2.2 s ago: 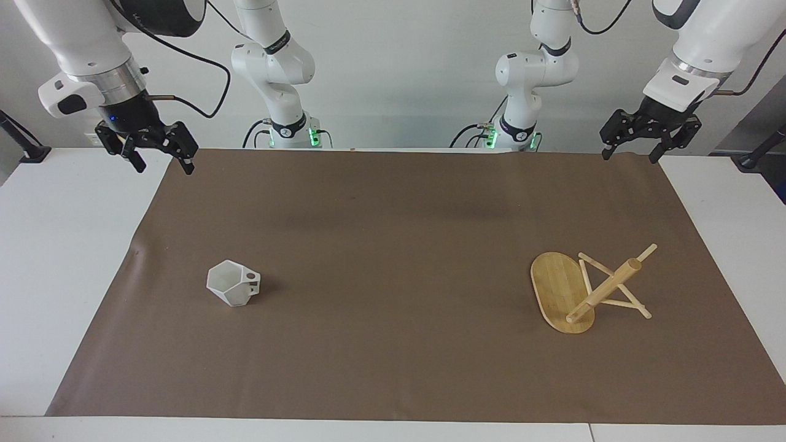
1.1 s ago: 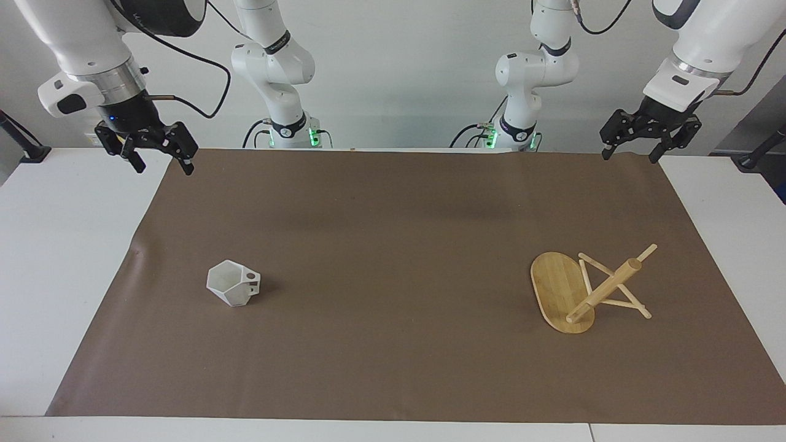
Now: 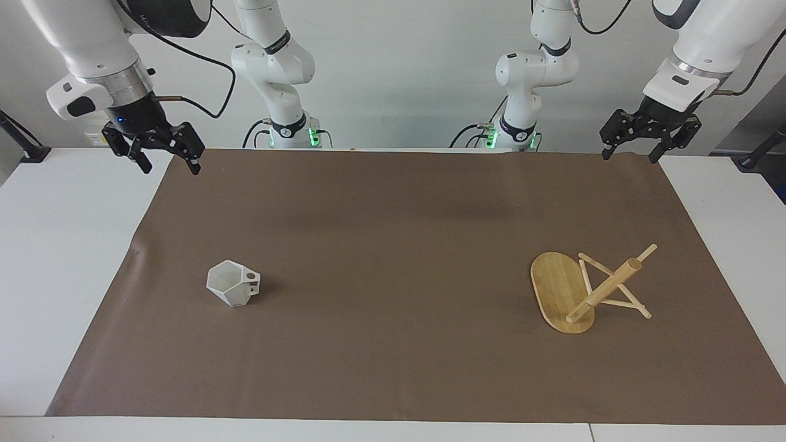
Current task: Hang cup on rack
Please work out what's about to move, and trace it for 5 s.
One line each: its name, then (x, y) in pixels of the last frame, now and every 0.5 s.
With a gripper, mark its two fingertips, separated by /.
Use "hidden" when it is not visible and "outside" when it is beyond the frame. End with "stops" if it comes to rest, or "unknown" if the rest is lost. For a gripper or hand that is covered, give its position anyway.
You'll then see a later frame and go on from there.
robot's right gripper: (150, 171)/(195, 172) (150, 171)/(196, 172) (152, 170)/(197, 171) (152, 170)/(197, 171) (156, 177)/(199, 176) (157, 182)/(199, 182) (170, 222)/(209, 222) (174, 261)/(213, 261) (177, 274)/(215, 275) (186, 281)/(224, 280) (190, 284)/(229, 281)

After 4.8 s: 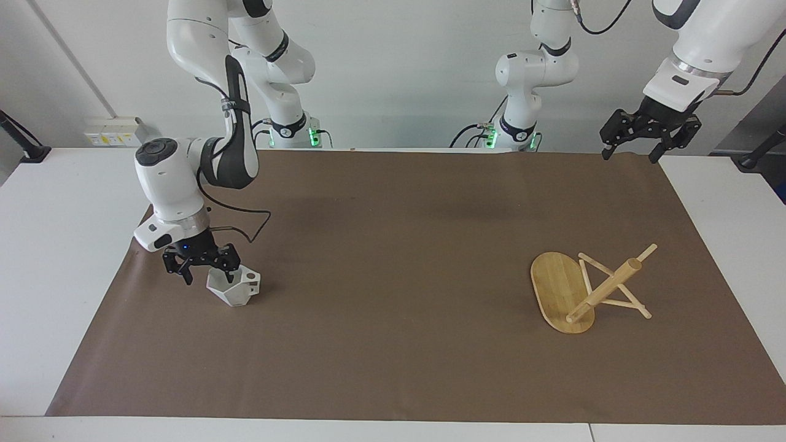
white hexagonal cup: (232, 284) (232, 284) (233, 284) (231, 284) (228, 280) (228, 267) (253, 253) (367, 214) (434, 177) (458, 167) (486, 163)
robot's left gripper: (608, 155)/(652, 158) (608, 155)/(652, 158) (608, 155)/(652, 158) (608, 155)/(652, 158) (607, 155)/(652, 158) (606, 155)/(650, 157) (591, 156)/(628, 153) (583, 153)/(606, 143) (563, 160)/(564, 142) (554, 184)/(536, 158) (531, 180)/(512, 149)
robot's right gripper: (191, 283)/(230, 281) (194, 285)/(224, 283) (201, 287)/(214, 286) (204, 287)/(212, 286) (207, 286)/(209, 286) (207, 268)/(209, 268) (258, 253)/(260, 252) (346, 224)/(347, 223) (409, 192)/(410, 191) (449, 177)/(450, 176) (468, 176)/(470, 175)

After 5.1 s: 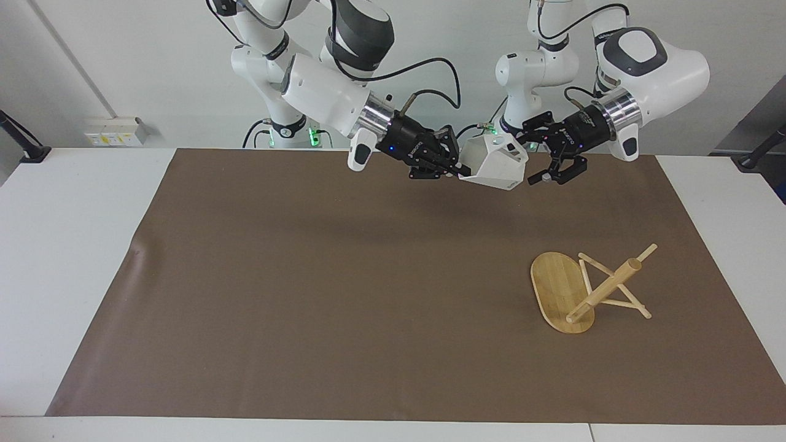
white hexagonal cup: (494, 162) (494, 162) (496, 161) (496, 161) (494, 163) (491, 165) (486, 167) (485, 169) (490, 174) (505, 195) (526, 237)
robot's left gripper: (525, 179)/(505, 147) (517, 185)/(494, 153) (525, 192)/(500, 160) (528, 191)/(501, 159) (522, 192)/(498, 161) (513, 189)/(495, 164) (510, 189)/(493, 166) (510, 191)/(493, 168) (516, 195)/(500, 172) (541, 215)/(519, 194) (558, 250)/(532, 233)
robot's right gripper: (470, 175)/(471, 174) (468, 177)/(469, 176) (471, 175)/(472, 174) (470, 175)/(471, 174) (469, 176)/(471, 175) (467, 179)/(468, 178) (465, 180)/(471, 175) (452, 186)/(474, 166) (355, 210)/(387, 191) (234, 193)/(277, 188) (181, 178)/(225, 181)

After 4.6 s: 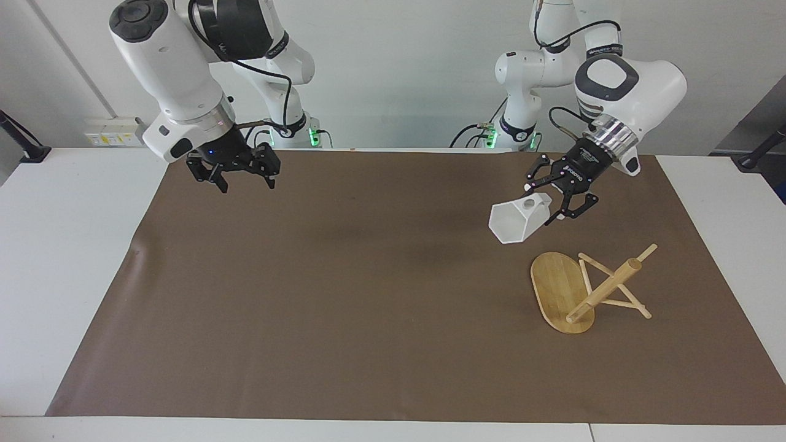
white hexagonal cup: (519, 217) (529, 244) (540, 261) (550, 264) (558, 268) (568, 272) (578, 277) (584, 279) stops
robot's left gripper: (547, 224)/(524, 204) (558, 255)/(532, 238) (562, 257)/(536, 240) (571, 259)/(544, 244) (582, 261)/(554, 247) (588, 264)/(560, 251) (592, 267)/(564, 256) (596, 269)/(569, 258) (598, 269)/(570, 259) (613, 268)/(574, 255) (615, 266)/(575, 249)
robot's right gripper: (221, 187)/(265, 184) (168, 177)/(211, 182) (165, 187)/(205, 193) (161, 176)/(203, 183) stops

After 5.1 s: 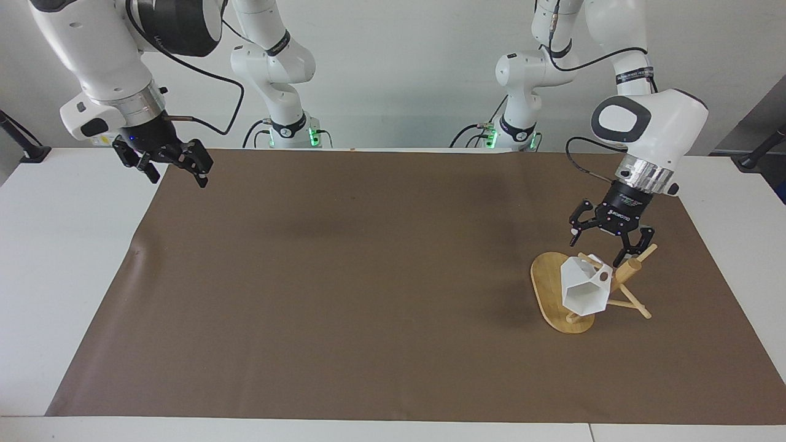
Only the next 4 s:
robot's left gripper: (615, 264)/(575, 245) (621, 236)/(583, 213) (620, 208)/(597, 181) (623, 190)/(619, 168) (610, 177)/(640, 170) (605, 166)/(645, 164) (593, 167)/(634, 167) (609, 150)/(652, 150) (599, 160)/(642, 161)
robot's right gripper: (158, 180)/(203, 184) (160, 181)/(204, 184) (159, 179)/(204, 183) (159, 178)/(204, 181) (157, 172)/(202, 175) stops

